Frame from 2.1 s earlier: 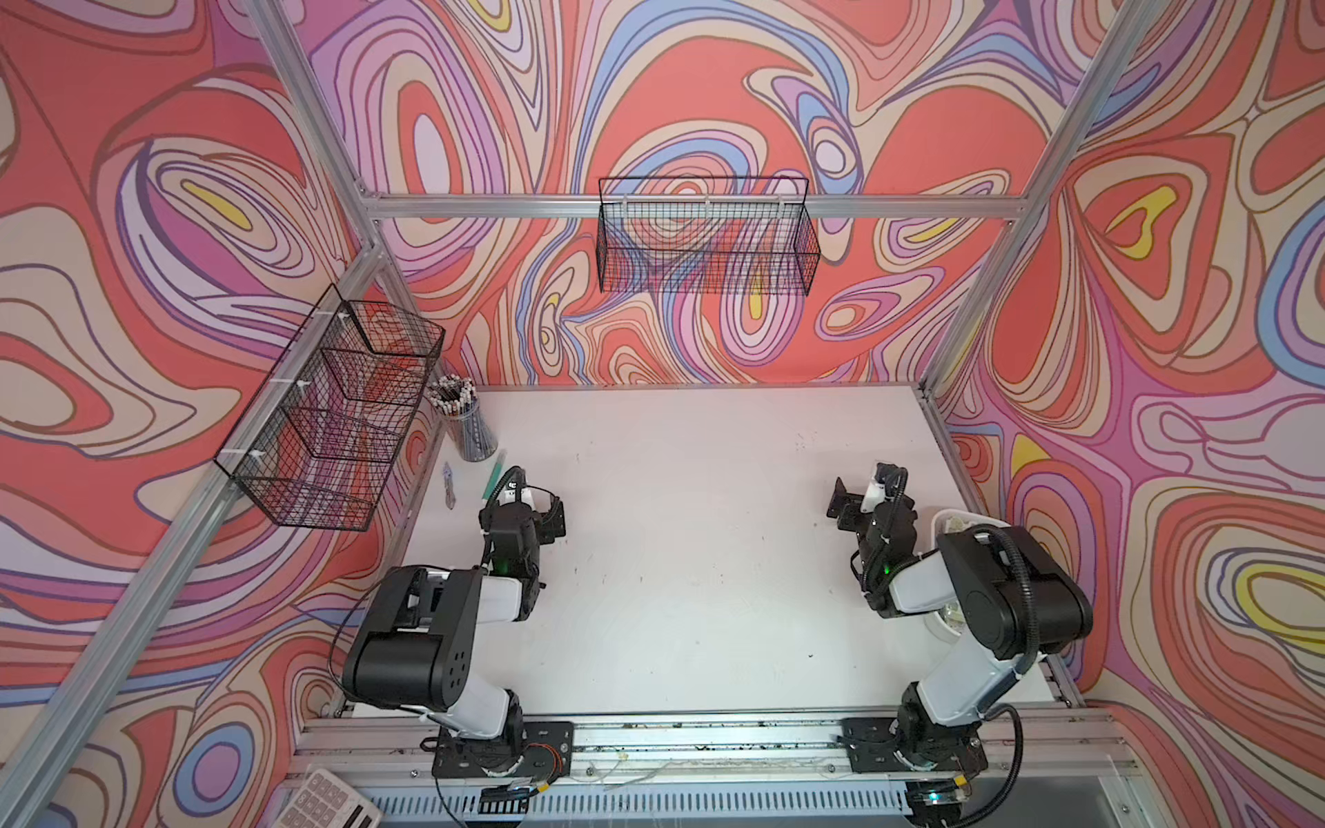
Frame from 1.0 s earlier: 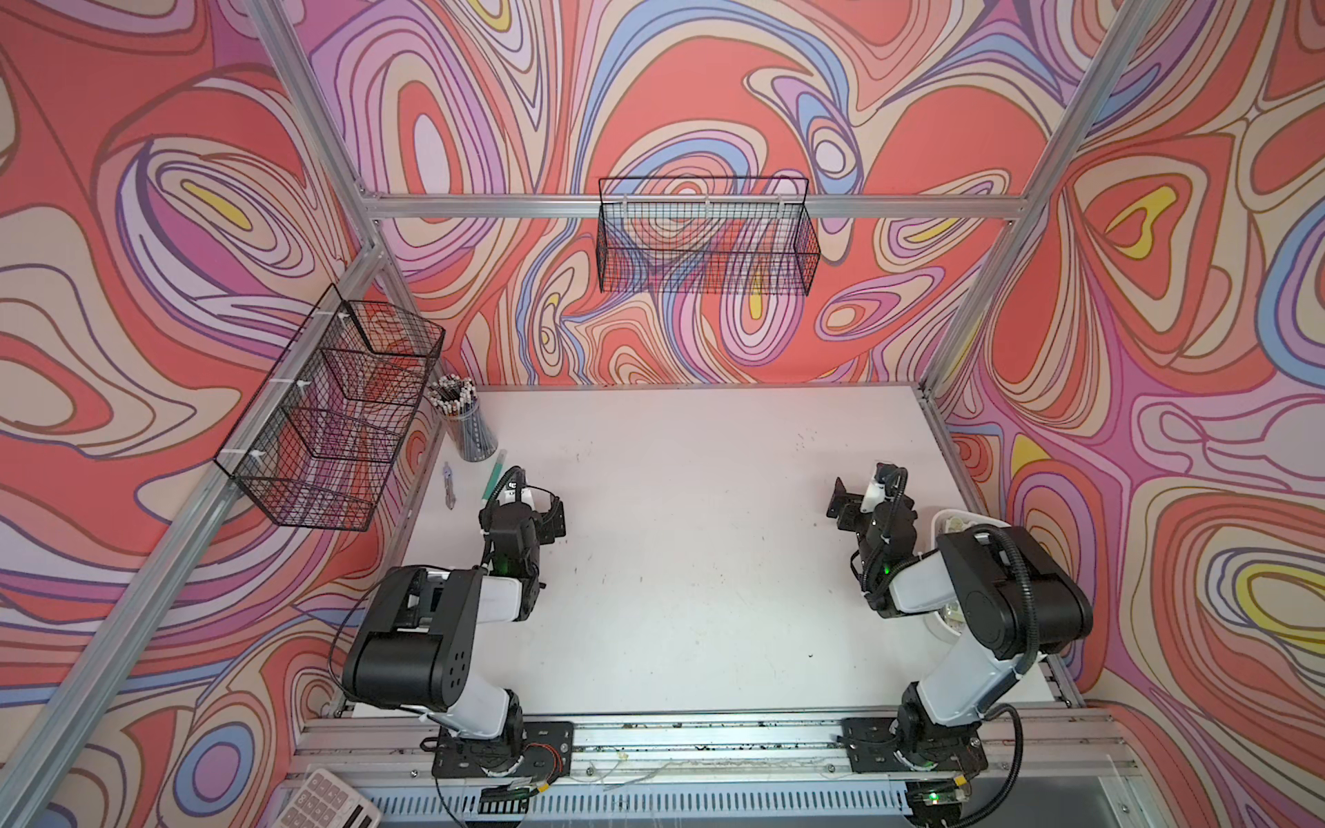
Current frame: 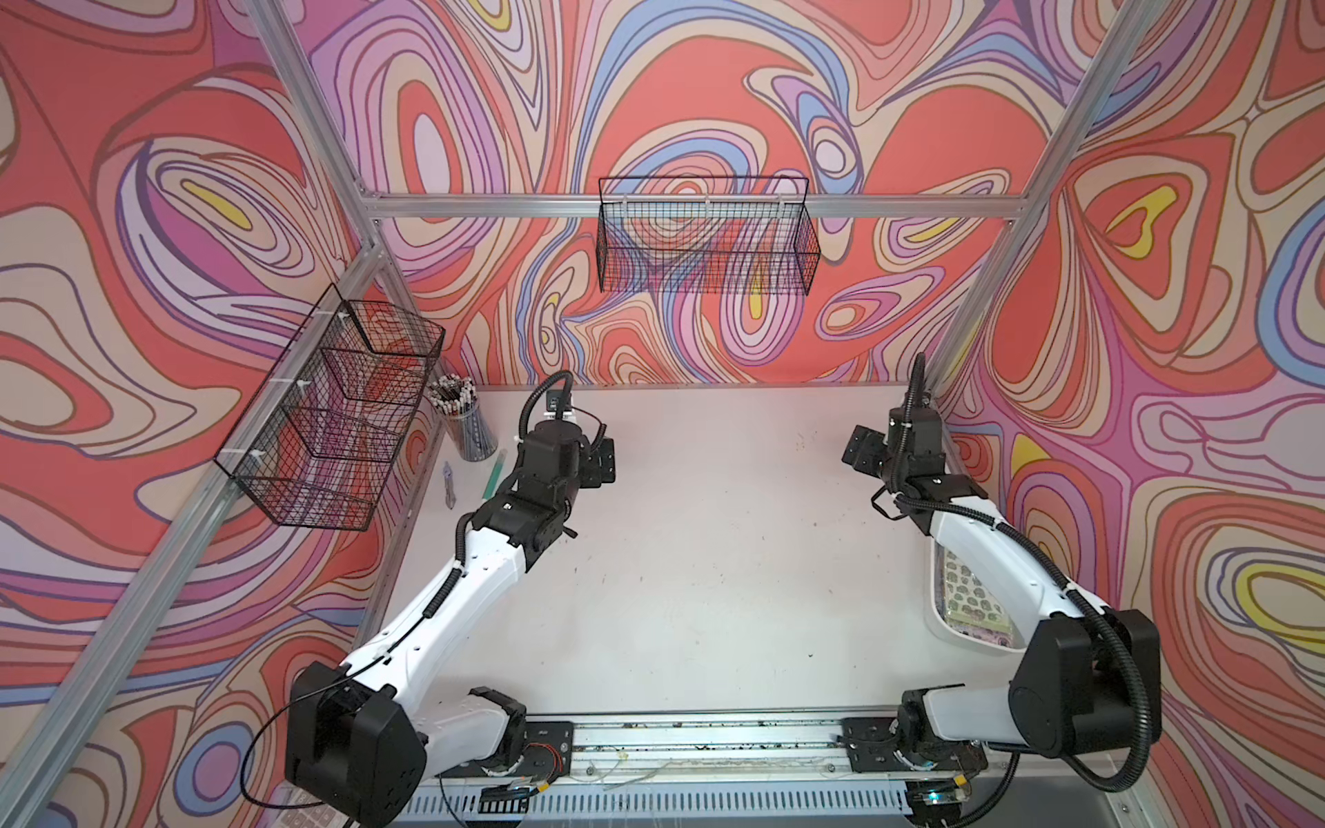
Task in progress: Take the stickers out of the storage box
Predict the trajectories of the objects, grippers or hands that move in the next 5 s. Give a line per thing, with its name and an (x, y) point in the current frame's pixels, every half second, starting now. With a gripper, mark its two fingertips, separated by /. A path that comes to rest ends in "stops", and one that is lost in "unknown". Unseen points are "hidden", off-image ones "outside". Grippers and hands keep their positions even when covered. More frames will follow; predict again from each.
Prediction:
white storage box: (981, 582) (981, 582) (981, 582) (966, 580) (928, 575) (854, 558) (725, 523) (677, 513) stops
green sticker sheet: (979, 580) (979, 580) (979, 580) (964, 580) (926, 575) (851, 558) (723, 524) (677, 513) stops
robot's left gripper: (550, 441)/(604, 441) (544, 500)/(600, 499) (549, 522)/(604, 526) (548, 521)/(604, 526) (543, 521)/(600, 525) (534, 529)/(592, 531) (520, 559)/(575, 556) (523, 569)/(577, 565) (545, 546)/(594, 541) (607, 537)/(635, 532) (624, 535)/(648, 530)
robot's right gripper: (854, 439)/(899, 454) (904, 495)/(951, 517) (904, 528)/(944, 545) (900, 554)/(919, 563) (887, 555)/(892, 558) (809, 539)/(810, 539) (656, 520)/(658, 520) (621, 519)/(639, 521) (626, 472)/(650, 472) (730, 460)/(753, 462) (735, 502)/(758, 502)

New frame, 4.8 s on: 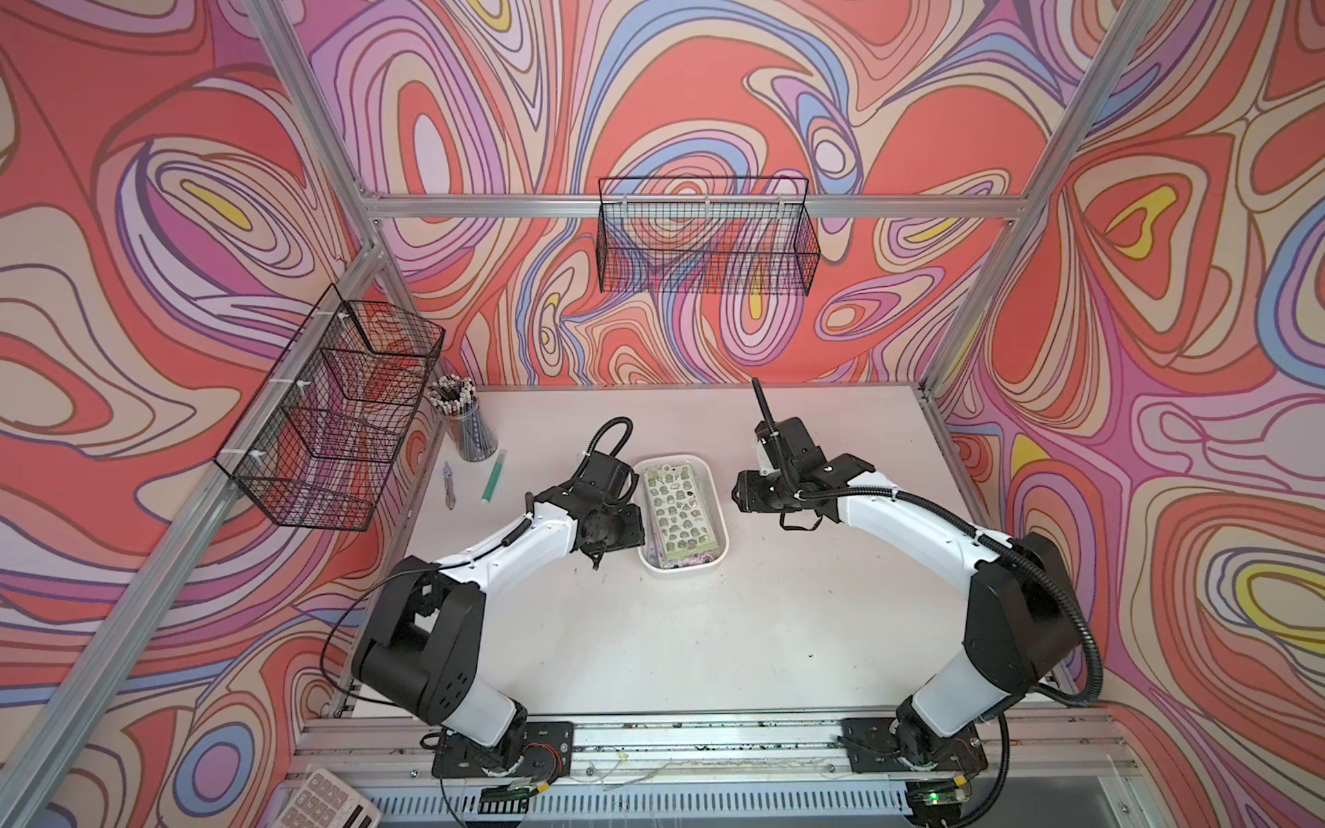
white storage box: (677, 513) (677, 513) (662, 528) (652, 544) stops
green sticker sheet: (677, 513) (677, 513) (662, 528) (652, 545) (650, 546) (650, 546) (650, 546) (647, 545) (646, 543) (649, 530) (669, 495)
robot's left gripper: (618, 539)/(643, 534) (632, 521)/(638, 520) (619, 531)/(620, 531) (604, 553)/(608, 552) stops
robot's right gripper: (733, 495)/(757, 495) (732, 498)/(755, 498) (699, 507)/(720, 506) (664, 529)/(688, 525) (656, 535)/(680, 530) (653, 540)/(677, 535) (650, 540)/(671, 537) (658, 538)/(664, 537) (660, 534)/(660, 534) (664, 518)/(664, 518) (678, 482)/(678, 482)

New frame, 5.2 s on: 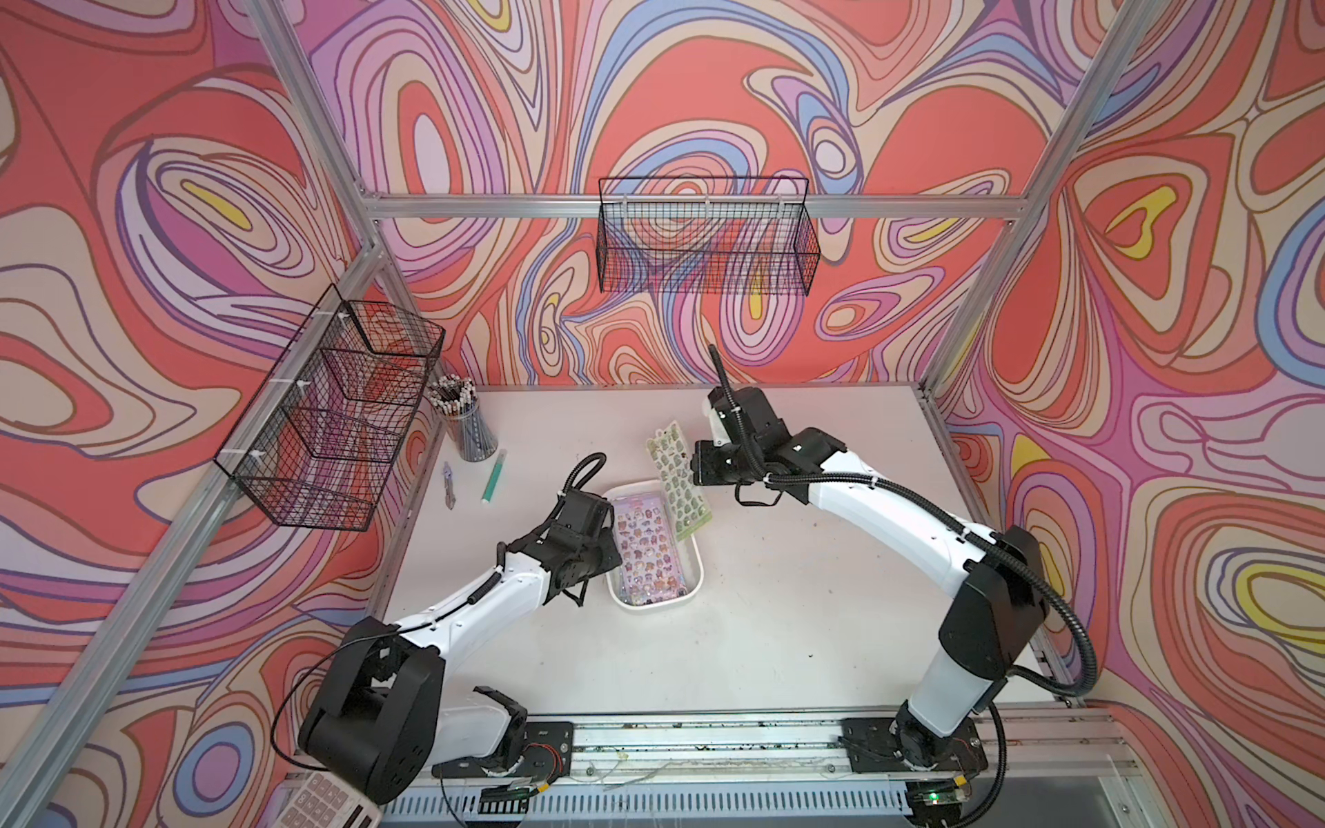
green sticker sheet: (679, 480) (726, 443) (763, 439) (794, 432) (811, 436) (836, 431) stops
robot's right gripper: (693, 463)/(693, 463) (752, 430)/(752, 430) (784, 432)/(784, 432) (810, 418)/(810, 418) (834, 423)/(834, 423) (858, 422)/(858, 422) (857, 417)/(869, 419) (864, 401)/(879, 407) (774, 415)/(795, 418) (676, 499)/(702, 493) (648, 544)/(673, 538)

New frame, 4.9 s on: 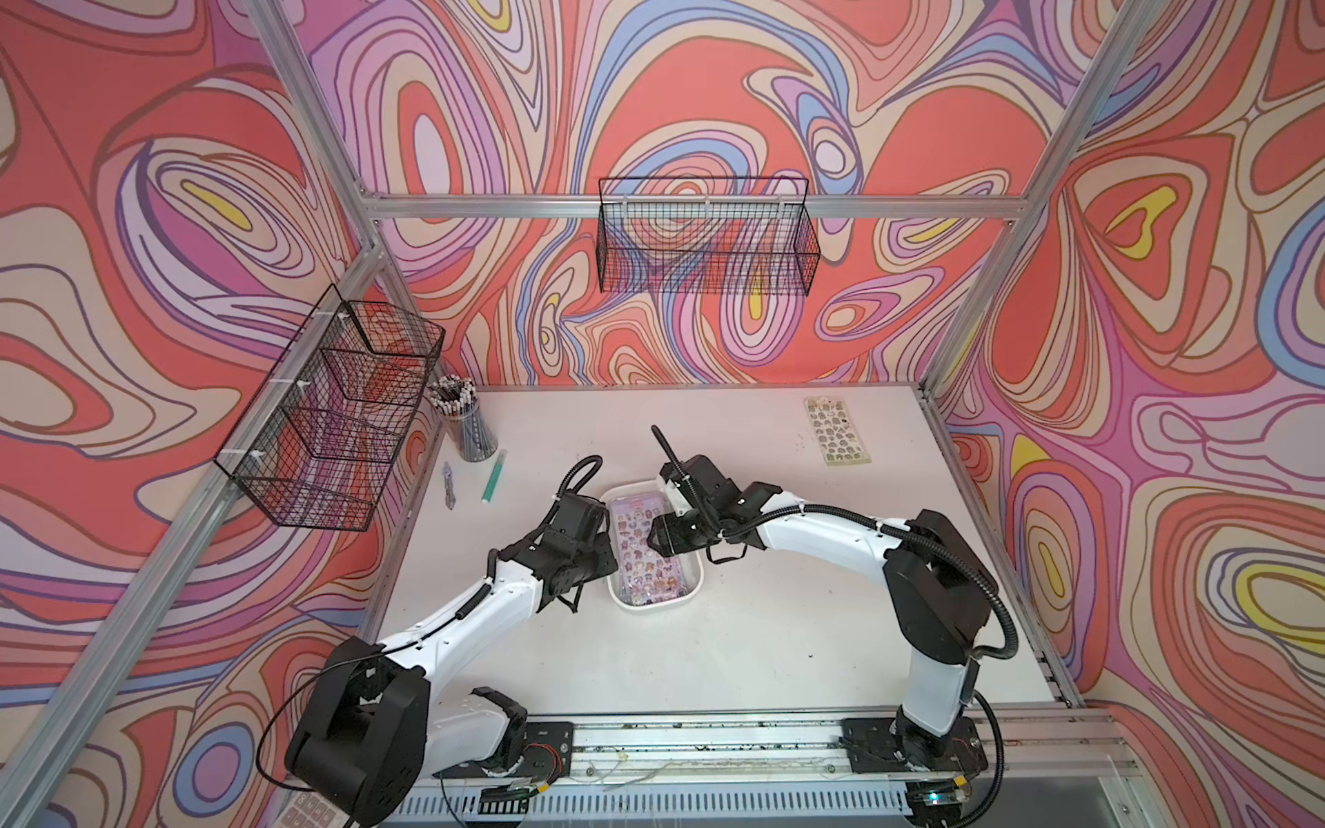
robot's right gripper: (649, 542)/(673, 536) (646, 536)/(672, 530) (644, 537)/(667, 531) (643, 537)/(663, 532) (657, 530)/(658, 530) (660, 527)/(660, 527) (663, 508)/(663, 508) (653, 527)/(673, 521) (649, 537)/(669, 530) (641, 534)/(663, 527) (650, 527)/(659, 526)

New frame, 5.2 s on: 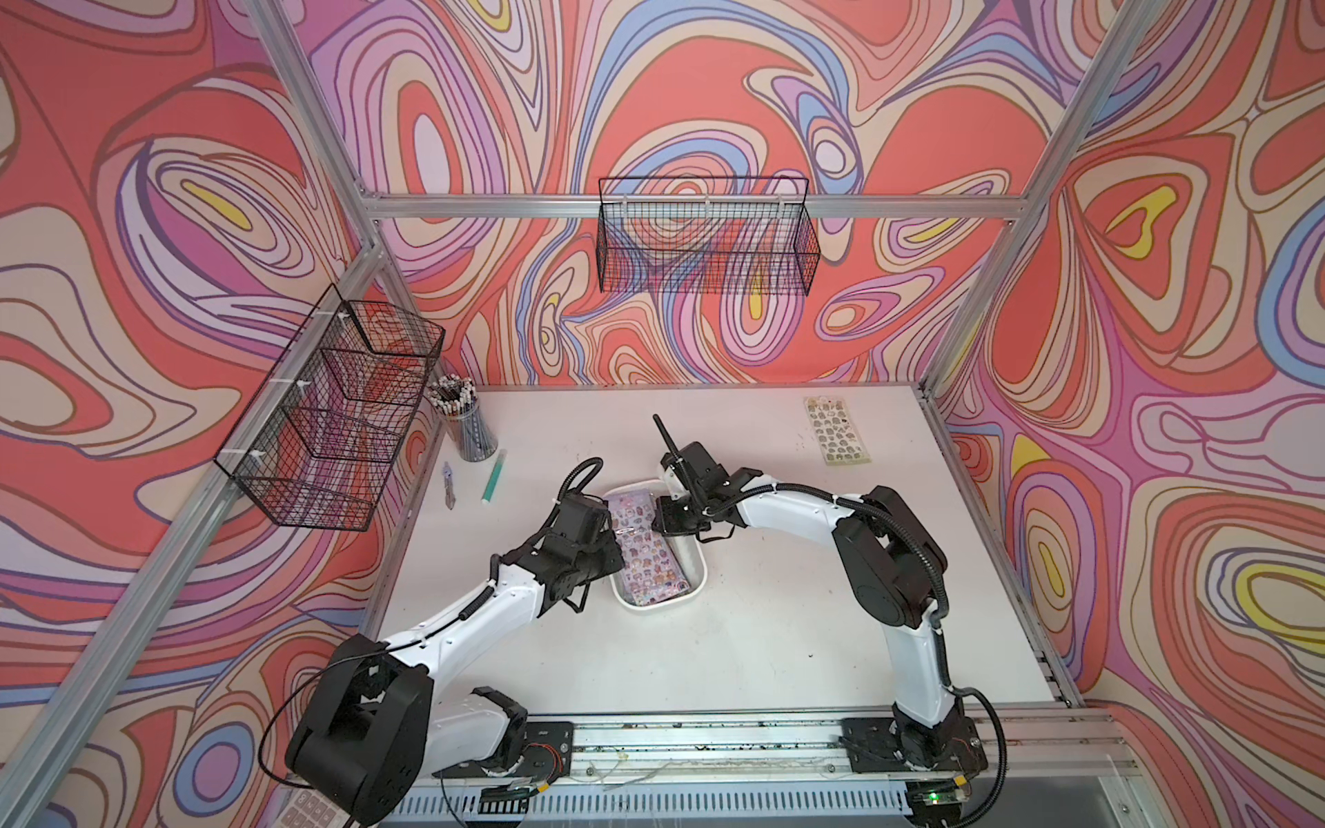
pink sticker sheet: (644, 544) (644, 542) (644, 532) (667, 505) (714, 484) (768, 469) (786, 459) stops
robot's left gripper: (606, 555)/(620, 550) (606, 556)/(620, 551) (604, 557)/(618, 551) (602, 557)/(616, 551) (600, 559)/(615, 554) (601, 555)/(619, 549) (597, 534)/(625, 529) (591, 542)/(620, 541) stops
robot's right gripper: (654, 527)/(657, 526) (659, 526)/(659, 526) (661, 511)/(661, 511) (673, 484)/(673, 484) (730, 466)/(730, 466) (792, 448)/(792, 448) (801, 431)/(801, 431) (793, 426)/(793, 426) (796, 435)/(797, 436) (774, 459)/(797, 462) (772, 470)/(795, 474)

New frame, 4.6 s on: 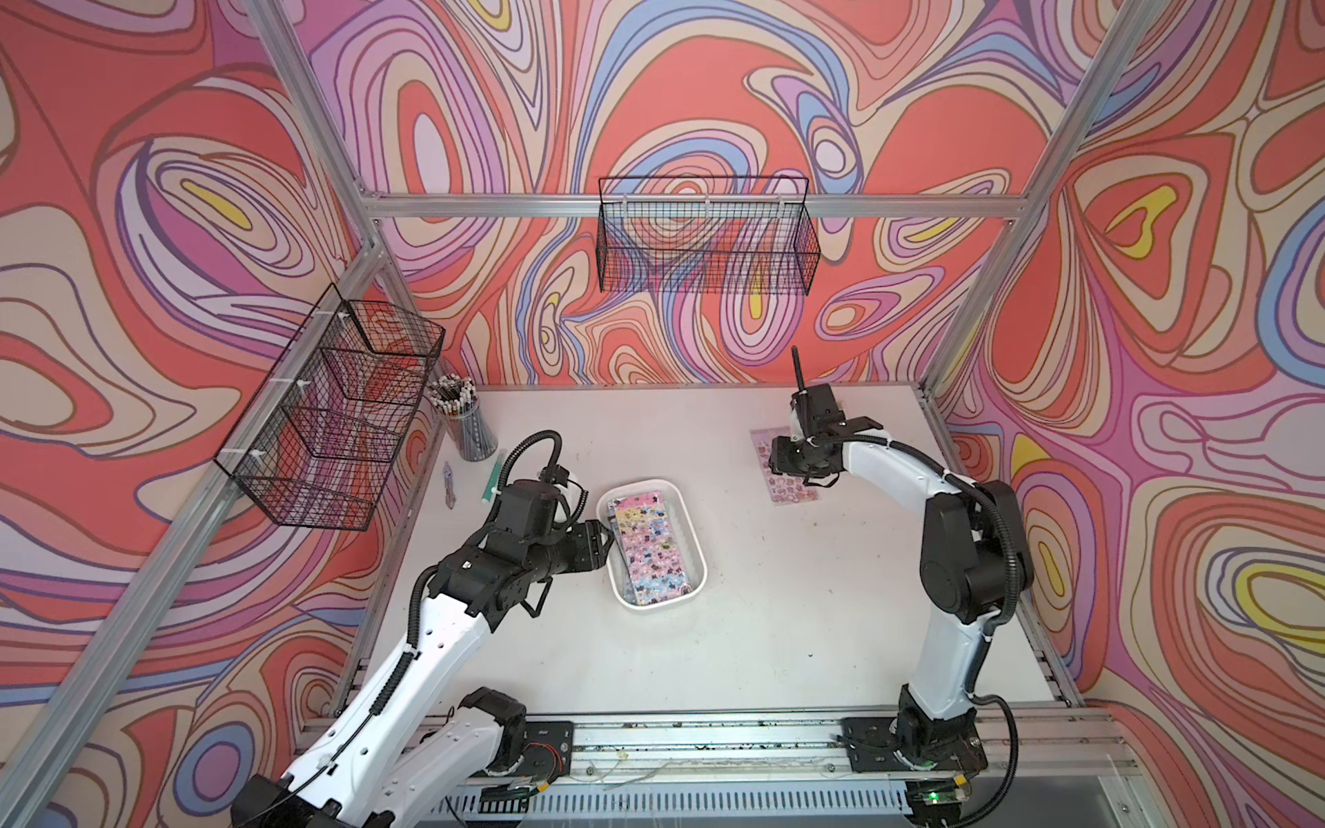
robot's right gripper: (771, 464)/(794, 466) (771, 472)/(793, 477) (771, 473)/(792, 478) (777, 457)/(795, 465) (786, 447)/(803, 455) (762, 425)/(775, 431) (742, 447)/(742, 447) (741, 440)/(741, 440) (743, 430)/(743, 430) (747, 415)/(747, 415) (770, 441)/(770, 441)

